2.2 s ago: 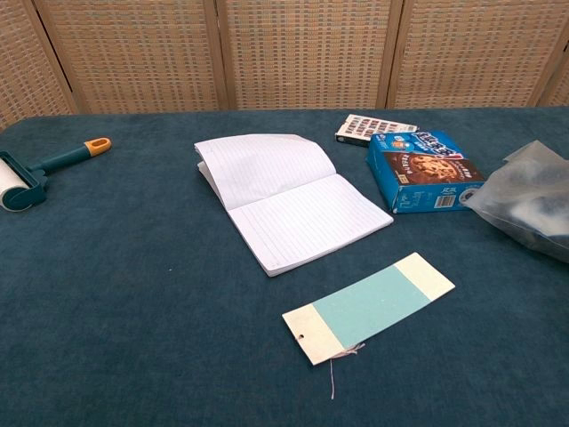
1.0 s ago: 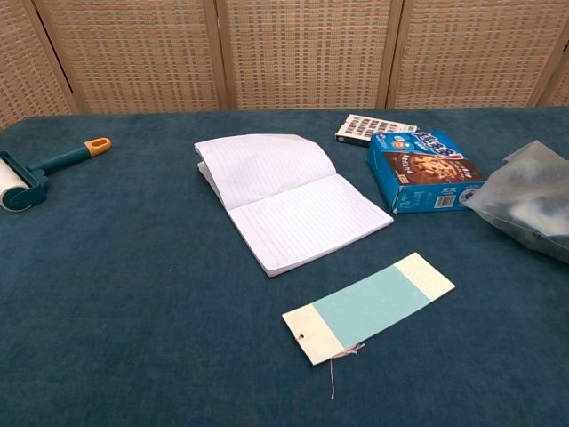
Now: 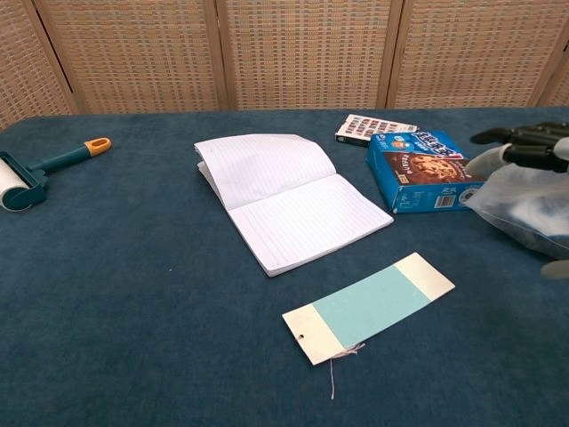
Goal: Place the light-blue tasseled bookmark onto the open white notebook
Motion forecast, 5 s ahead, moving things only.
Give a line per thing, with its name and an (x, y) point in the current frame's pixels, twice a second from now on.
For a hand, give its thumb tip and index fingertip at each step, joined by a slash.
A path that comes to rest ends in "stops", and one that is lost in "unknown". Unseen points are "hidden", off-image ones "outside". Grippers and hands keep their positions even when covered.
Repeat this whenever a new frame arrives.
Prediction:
light-blue tasseled bookmark: (367, 305) (367, 305) (367, 305) (367, 305) (367, 305) (367, 305) (367, 305) (367, 305) (364, 305) (353, 291) (341, 271)
five-fingered robot hand: (543, 271)/(467, 171) (477, 296)/(403, 221) (421, 314)/(356, 253) (404, 310)/(343, 258) (398, 313)/(344, 265) (399, 323)/(346, 273) (399, 328)/(344, 277) (396, 330)/(344, 280) (392, 329)/(346, 284) (382, 314)/(337, 269) (371, 294)/(329, 248)

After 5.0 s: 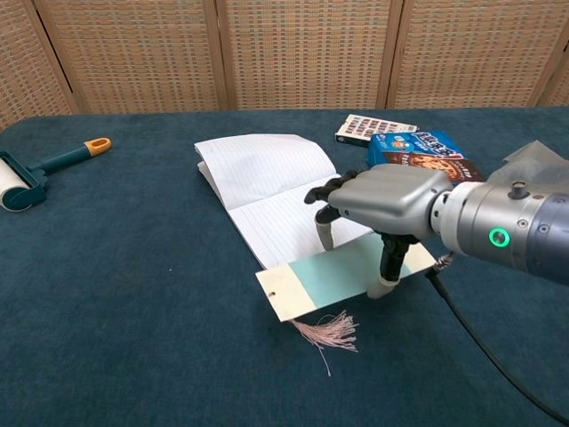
light-blue tasseled bookmark: (341, 271) (307, 240) (286, 217) (274, 194) (278, 181) (275, 182) (274, 177) (269, 191) stops
five-fingered robot hand: (371, 294)/(329, 248) (335, 261)/(296, 217) (310, 237)/(275, 198) (298, 211)/(265, 177) (299, 196)/(268, 166) (296, 196)/(265, 167) (294, 190)/(263, 162) (290, 187)/(242, 145) (284, 182)/(242, 152) (292, 173)/(257, 167) (290, 189)/(257, 182)

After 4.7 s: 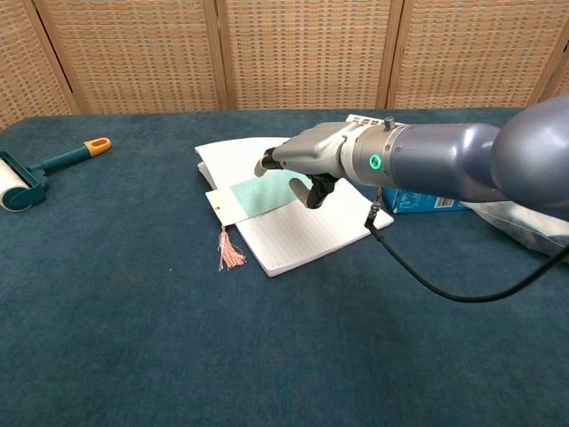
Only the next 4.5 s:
light-blue tasseled bookmark: (269, 191) (269, 191) (271, 193) (273, 196) (280, 202) (287, 206) (290, 206) stops
five-fingered robot hand: (293, 181)/(258, 174) (287, 195)/(256, 189) (284, 204)/(253, 198) (285, 211)/(252, 206) (290, 217)/(258, 212) (297, 222)/(266, 217) (299, 224)/(269, 217) (298, 222)/(267, 216) (296, 206)/(265, 198) (317, 191)/(269, 142)

